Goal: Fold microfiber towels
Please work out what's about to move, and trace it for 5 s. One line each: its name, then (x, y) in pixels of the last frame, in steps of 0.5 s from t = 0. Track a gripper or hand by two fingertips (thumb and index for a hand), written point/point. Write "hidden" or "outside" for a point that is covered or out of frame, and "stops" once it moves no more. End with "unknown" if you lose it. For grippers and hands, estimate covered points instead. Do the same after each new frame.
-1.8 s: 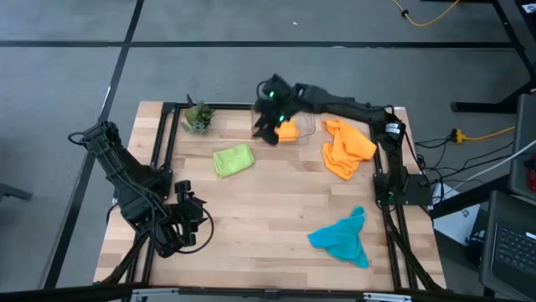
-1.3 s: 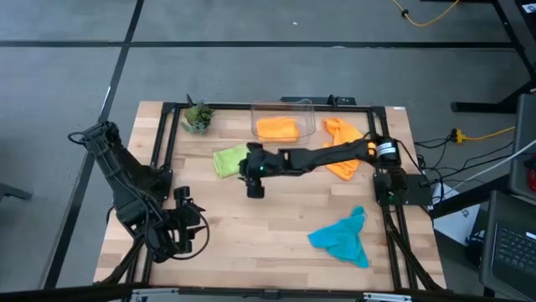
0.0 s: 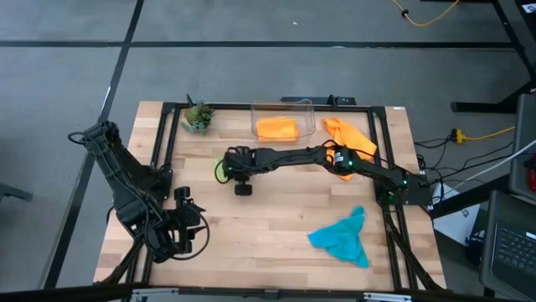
green microfiber towel: (234, 165) (236, 168) (246, 160) (259, 137) (270, 119) (280, 111) (283, 105) (282, 112) (281, 125) stops
hand on the right: outside outside outside outside outside (303, 294)/(304, 282) (302, 283)/(307, 271) (303, 291)/(307, 278) (295, 300)/(303, 295) stops
robot's right gripper: (239, 178)/(239, 176) (239, 176)/(239, 175) (245, 168)/(245, 167) (258, 141)/(258, 140) (274, 113)/(274, 112) (278, 110)/(279, 109) (282, 100)/(282, 99) (281, 108)/(282, 107) (278, 127)/(279, 124) (281, 130)/(282, 125) (278, 132)/(280, 121)

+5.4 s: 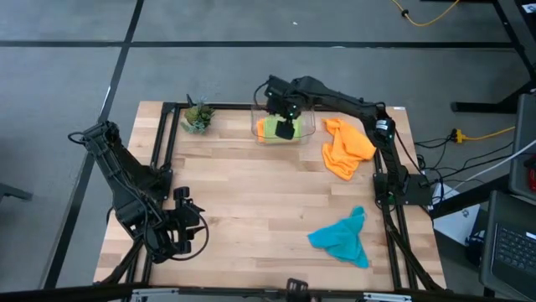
robot's left gripper: (205, 212)/(205, 226) (205, 211)/(206, 225) (206, 210)/(207, 225) (206, 210)/(207, 225) (206, 210)/(207, 225) (206, 210)/(207, 225) (207, 209)/(208, 223) (209, 206)/(210, 221) (220, 188)/(224, 201) (242, 151)/(249, 162) (243, 141)/(251, 152)
robot's right gripper: (282, 127)/(285, 115) (275, 121)/(283, 111) (275, 128)/(285, 122) (273, 124)/(283, 118) (268, 123)/(278, 117) (265, 119)/(274, 111) (284, 142)/(292, 130) (297, 177)/(299, 163) (338, 187)/(341, 173) (341, 195)/(344, 183) (322, 176)/(329, 165)

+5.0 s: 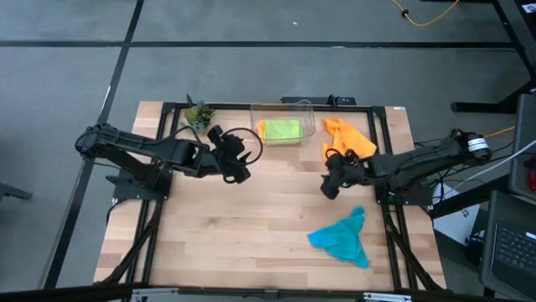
orange microfiber towel: (346, 148) (346, 148) (346, 148) (346, 148) (346, 148) (342, 151) (328, 168) (322, 176) (309, 182) (285, 204) (280, 203)
robot's right gripper: (322, 176)/(329, 165) (321, 174)/(330, 166) (322, 168)/(332, 161) (316, 167)/(327, 160) (318, 165)/(329, 158) (313, 174)/(320, 168) (303, 222)/(303, 216) (298, 208)/(301, 201) (313, 179)/(320, 176) (289, 227)/(289, 219) (285, 206)/(284, 198)

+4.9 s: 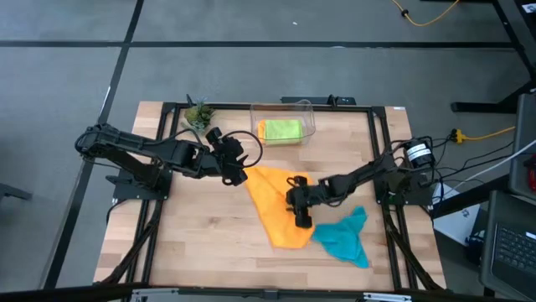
orange microfiber towel: (281, 203) (276, 201) (276, 201) (266, 200) (257, 210) (255, 213) (256, 207) (258, 200) stops
robot's left gripper: (241, 144)/(247, 155) (240, 144)/(247, 155) (240, 144)/(247, 155) (238, 146)/(245, 157) (238, 151)/(245, 162) (240, 156)/(245, 167) (238, 187)/(240, 199) (228, 222)/(229, 234) (221, 228)/(222, 244) (220, 225)/(222, 240) (220, 227)/(221, 232)
robot's right gripper: (287, 210)/(287, 202) (276, 215)/(275, 208) (280, 207)/(285, 200) (272, 200)/(278, 195) (261, 229)/(258, 221) (263, 201)/(262, 193) (304, 206)/(303, 197) (314, 214)/(314, 204) (318, 214)/(319, 205) (314, 215)/(314, 206) (300, 217)/(300, 208)

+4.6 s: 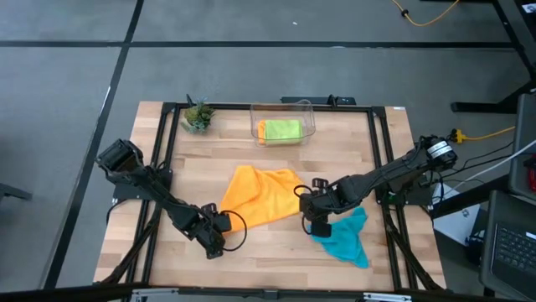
orange microfiber towel: (258, 199) (258, 199) (258, 199) (259, 196) (267, 203) (265, 217) (262, 232) (265, 235) (269, 239) (264, 236) (263, 247)
robot's left gripper: (220, 225)/(222, 239) (220, 228)/(221, 231) (221, 230)/(221, 230) (224, 231)/(224, 231) (225, 221)/(225, 221) (218, 221)/(218, 221) (220, 232)/(220, 232) (219, 220)/(219, 220) (206, 230)/(206, 230) (215, 226)/(215, 226) (217, 251)/(217, 251)
robot's right gripper: (309, 216)/(310, 207) (299, 215)/(299, 206) (296, 211)/(297, 203) (299, 203)/(299, 203) (304, 191)/(304, 191) (304, 199)/(304, 198) (308, 220)/(308, 219) (303, 204)/(303, 203) (300, 208)/(300, 208) (299, 187)/(299, 187) (306, 245)/(306, 245)

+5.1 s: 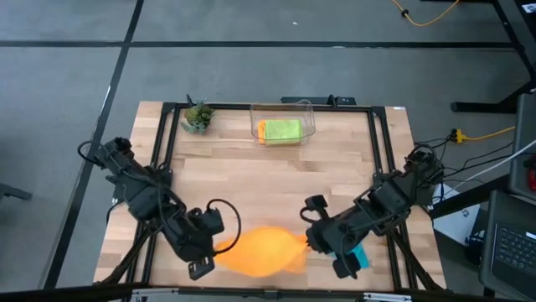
orange microfiber towel: (263, 251) (254, 227) (253, 215) (258, 230) (257, 261) (254, 229) (249, 216) stops
robot's left gripper: (215, 254)/(215, 254) (213, 216)/(213, 216) (209, 195)/(209, 195) (205, 230)/(205, 230) (200, 246)/(200, 246) (206, 199)/(206, 199) (200, 184)/(202, 186) (198, 177)/(203, 185) (194, 179)/(199, 187) (200, 177)/(206, 184) (204, 174)/(210, 180)
robot's right gripper: (307, 244)/(307, 244) (286, 207)/(286, 206) (281, 183)/(281, 183) (294, 219)/(294, 219) (303, 237)/(303, 237) (283, 197)/(283, 197) (278, 182)/(278, 178) (299, 185)/(300, 176) (323, 179)/(325, 171) (297, 188)/(299, 181) (277, 188)/(278, 180)

